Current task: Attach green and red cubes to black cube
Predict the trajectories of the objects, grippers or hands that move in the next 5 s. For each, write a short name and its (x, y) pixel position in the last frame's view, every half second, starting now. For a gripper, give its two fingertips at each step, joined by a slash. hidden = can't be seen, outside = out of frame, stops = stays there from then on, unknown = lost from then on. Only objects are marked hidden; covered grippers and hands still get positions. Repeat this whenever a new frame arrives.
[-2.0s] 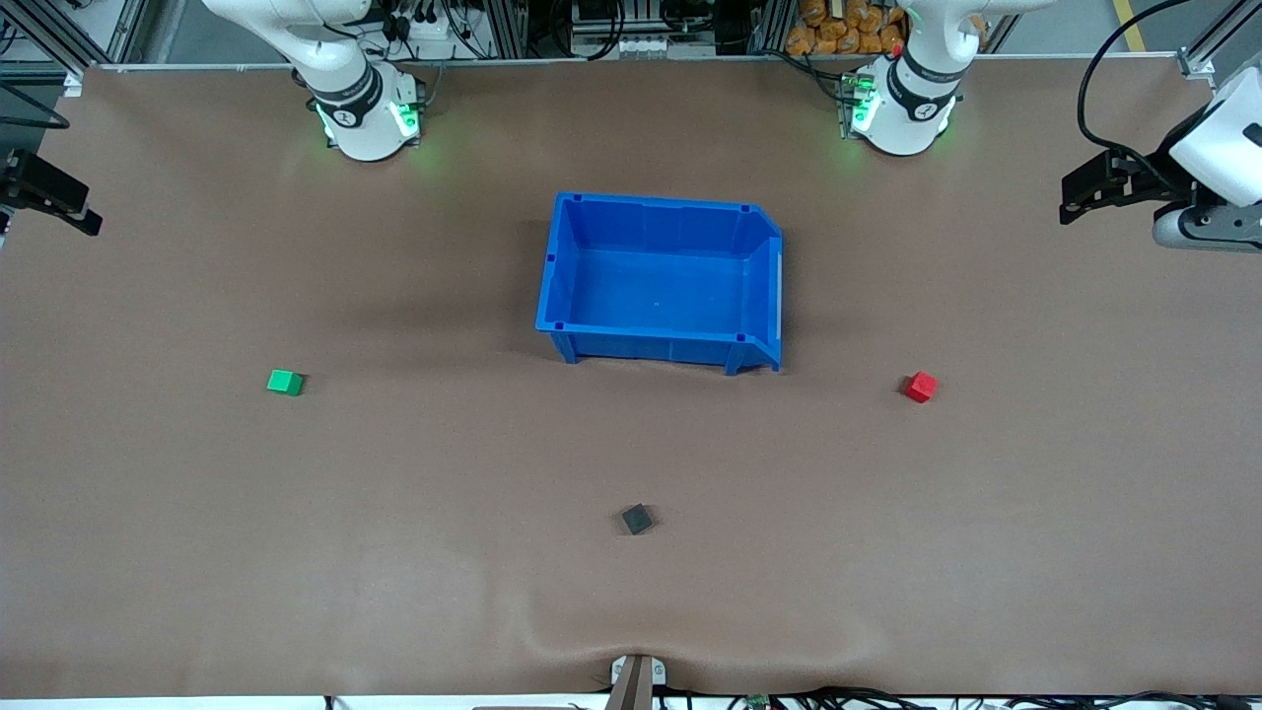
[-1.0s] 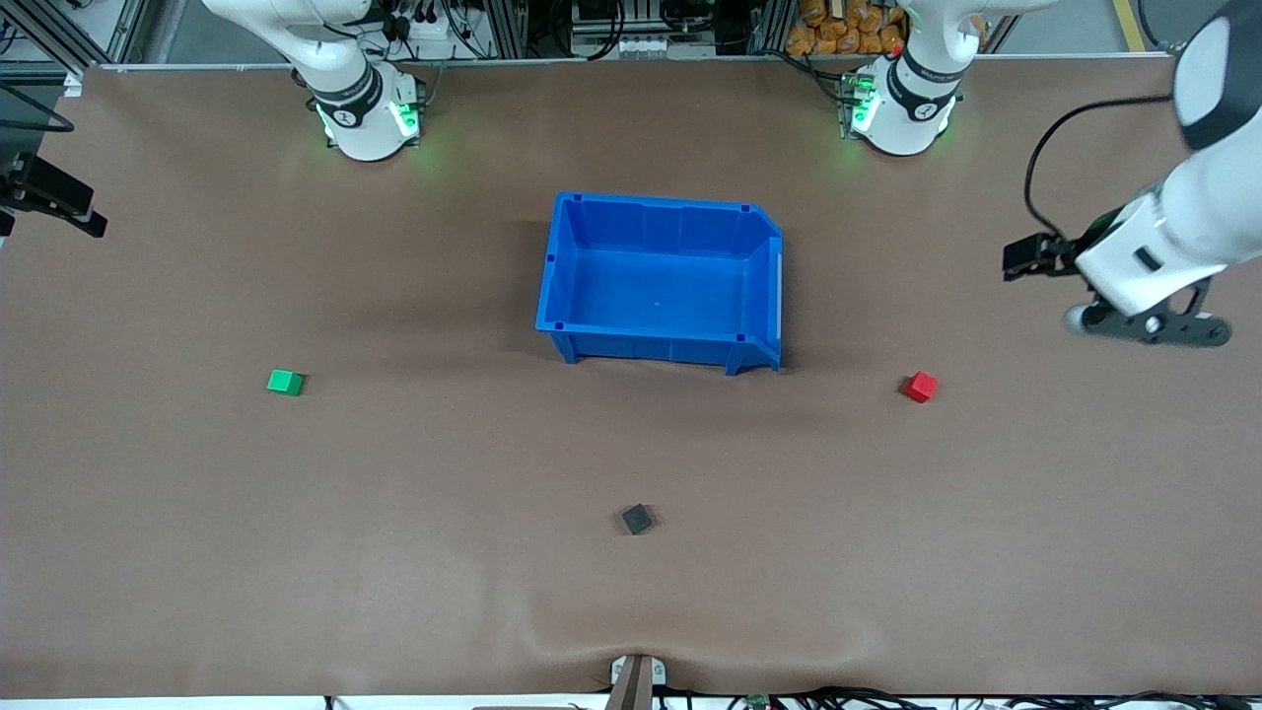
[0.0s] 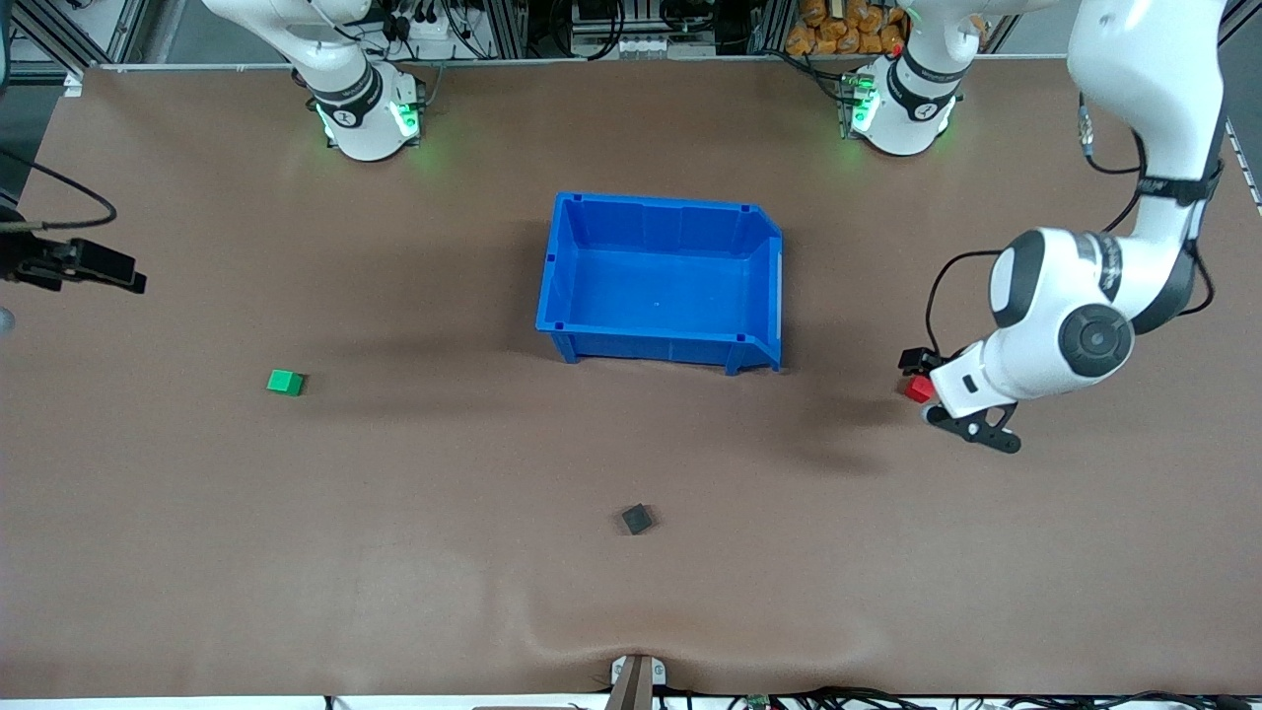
red cube: (921, 387) hidden (921, 387) (917, 394) (911, 408) hidden hidden hidden (728, 505) (708, 503) (678, 500)
robot's left gripper: (908, 376)/(963, 396) (890, 388)/(939, 408) (903, 381)/(952, 402) (907, 381)/(940, 395) (911, 397)/(933, 403) (860, 431)/(881, 425) (806, 484)/(821, 468) (769, 501)/(781, 482) (729, 517)/(735, 496) (701, 522)/(698, 499) (671, 514)/(666, 491)
robot's right gripper: (65, 283)/(141, 285) (92, 315)/(163, 317) (111, 339)/(177, 344) (130, 352)/(191, 358) (157, 355)/(213, 363) (184, 371)/(237, 380) (216, 380)/(266, 388) (246, 386)/(291, 393) (272, 386)/(295, 390) (276, 387)/(295, 393) (279, 392)/(298, 401)

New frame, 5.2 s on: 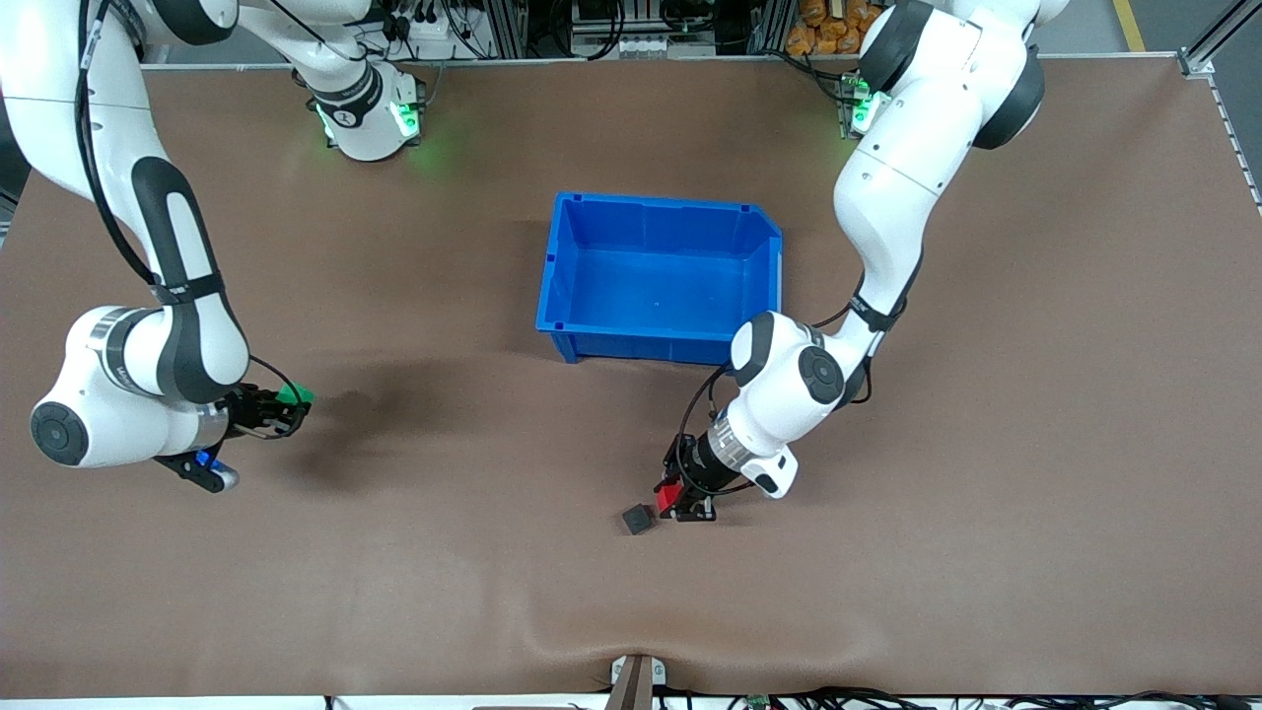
green cube: (294, 400) (325, 414) (355, 428) (386, 442) (405, 460) (423, 478) (441, 497) (482, 520) (516, 526) (553, 521) (571, 521)
robot's left gripper: (662, 511)/(656, 489) (652, 511)/(646, 489) (649, 514)/(643, 493) (661, 531)/(646, 485) (662, 546)/(647, 493) (755, 560)/(748, 496) (839, 544)/(860, 487) (941, 483)/(982, 440) (992, 453)/(1040, 415) (997, 453)/(1046, 415) (1002, 448)/(1057, 414)
robot's right gripper: (287, 396)/(305, 406) (327, 411)/(344, 425) (366, 433)/(381, 449) (378, 439)/(392, 456) (379, 443)/(392, 460) (409, 457)/(421, 476) (435, 489)/(441, 511) (480, 511)/(480, 535) (517, 518)/(512, 542) (552, 513)/(548, 537) (572, 513)/(568, 536)

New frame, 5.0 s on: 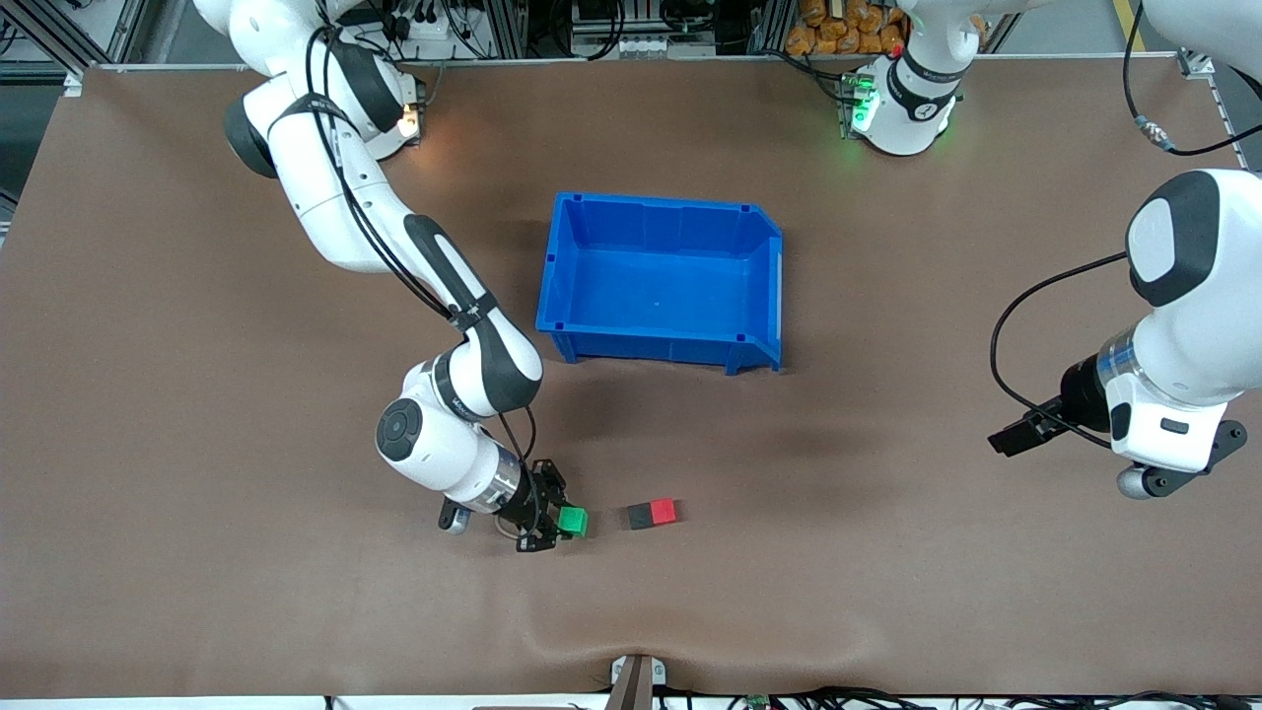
green cube: (572, 521) (583, 521) (595, 517) (607, 513) stops
robot's left gripper: (1002, 448)/(1057, 414) (1002, 425)/(1065, 401) (1000, 422)/(1064, 398) (1000, 422)/(1064, 398) (1000, 422)/(1064, 398) (1000, 422)/(1064, 398) (1013, 362)/(1091, 356) (1012, 289)/(1096, 293) (1013, 263)/(1099, 268) (1028, 239)/(1116, 241) (1039, 225)/(1128, 227)
robot's right gripper: (572, 513)/(568, 536) (578, 515)/(574, 539) (597, 508)/(593, 531) (609, 506)/(605, 528) (615, 502)/(611, 525) (613, 483)/(604, 534) (570, 482)/(560, 539) (508, 498)/(491, 563) (380, 480)/(361, 556) (278, 426)/(281, 498) (190, 371)/(220, 429)

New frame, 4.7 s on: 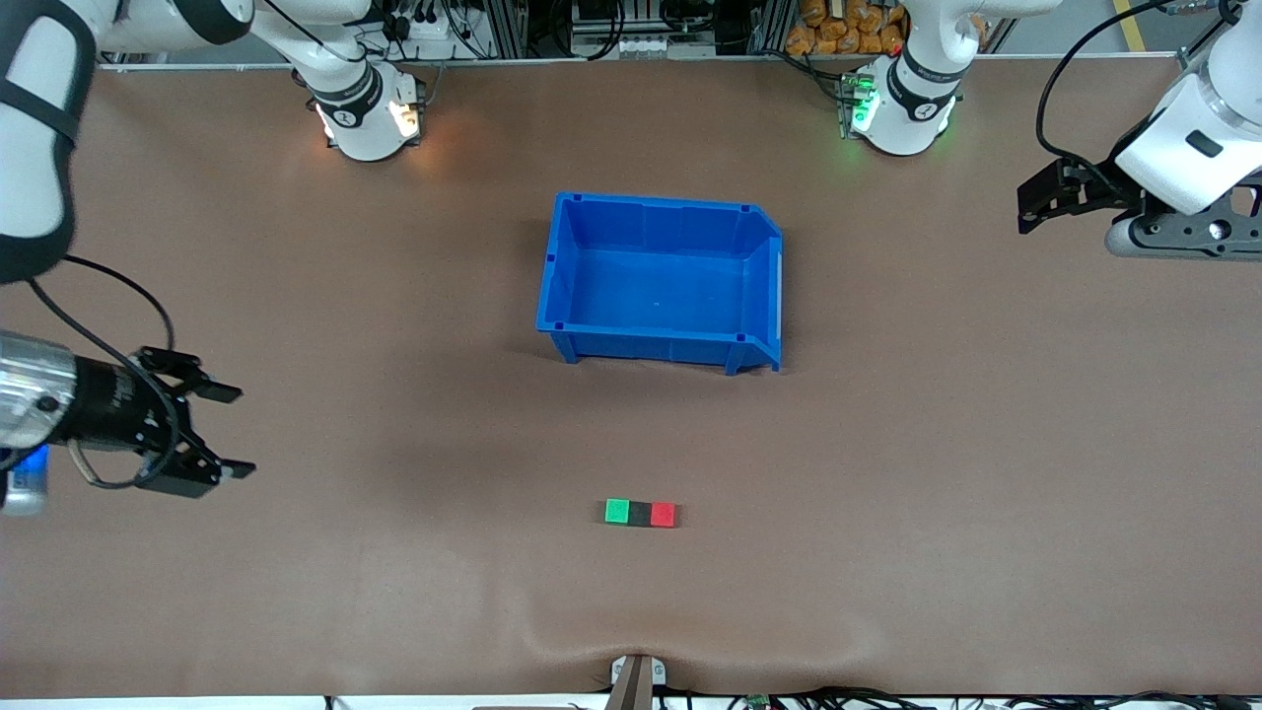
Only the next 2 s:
robot's right gripper: (241, 401)/(253, 470) (148, 349)/(197, 393) (33, 295)/(107, 315) outside/(72, 260) (10, 222)/(89, 228)

